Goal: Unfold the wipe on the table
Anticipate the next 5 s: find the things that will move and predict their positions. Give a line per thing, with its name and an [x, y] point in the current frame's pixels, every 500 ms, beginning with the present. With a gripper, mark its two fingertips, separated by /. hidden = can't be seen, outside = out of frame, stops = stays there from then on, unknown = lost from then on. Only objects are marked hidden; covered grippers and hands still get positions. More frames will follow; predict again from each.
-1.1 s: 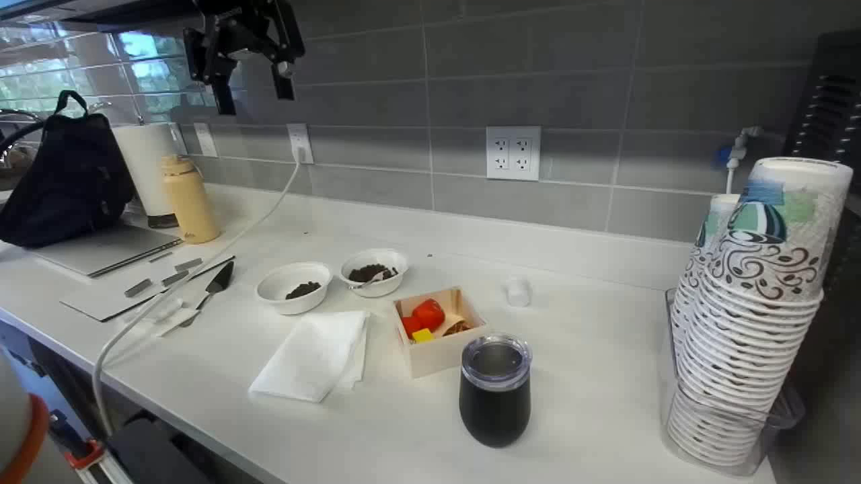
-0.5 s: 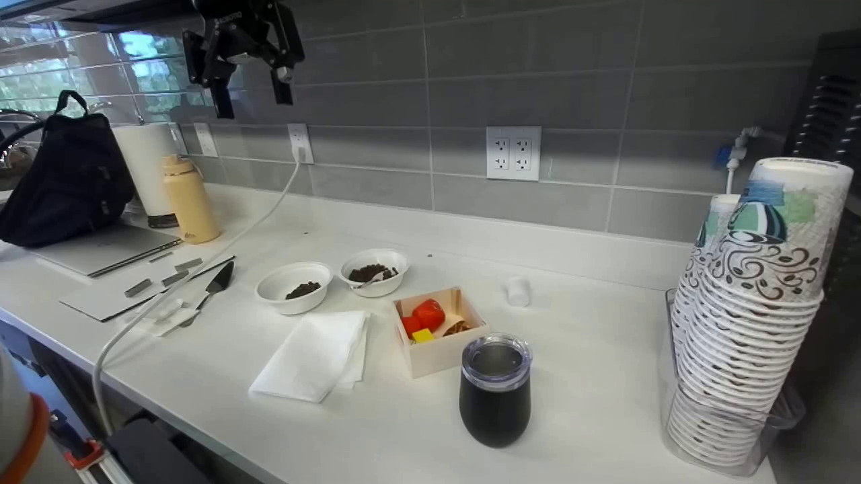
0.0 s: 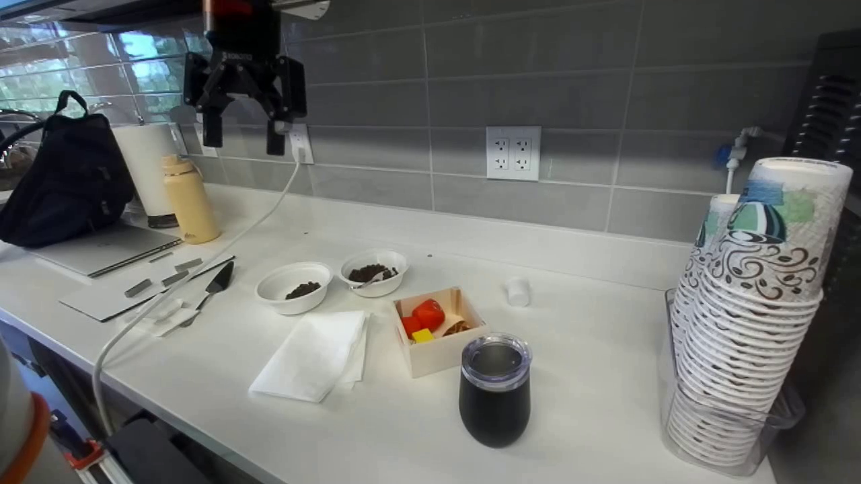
white wipe: [313, 355] [313, 355] [313, 355] [313, 355] [313, 355] [313, 355] [310, 355] [306, 355] [296, 356] [275, 359] [260, 360]
gripper: [274, 154]/[215, 147] [291, 225]/[240, 200] [332, 272]/[282, 250] [332, 300]/[282, 277] [336, 325]/[287, 303] [352, 339]/[305, 319] [366, 339]/[321, 320] [357, 333]/[313, 313] [339, 327]/[296, 304] [313, 328]/[272, 298] [294, 326]/[273, 310]

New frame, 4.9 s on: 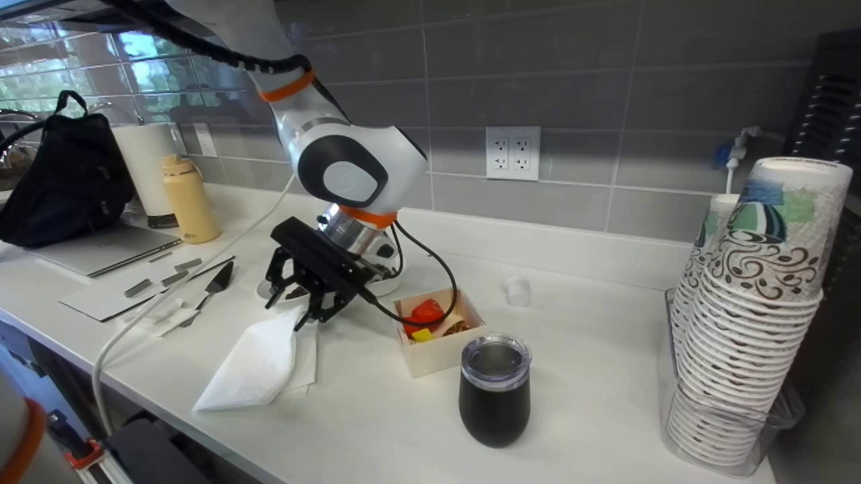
white wipe: [261, 360] [258, 360] [270, 357] [303, 350] [334, 344] [331, 345] [310, 359] [288, 374] [296, 390] stops
gripper: [298, 328]/[270, 306] [287, 316]/[284, 313] [287, 308]/[287, 308] [309, 291]/[308, 291] [321, 271]/[320, 271] [317, 266]/[317, 266] [293, 286]/[293, 286] [264, 300]/[263, 300] [245, 319]/[245, 319] [252, 325]/[236, 334] [276, 290]/[232, 304]

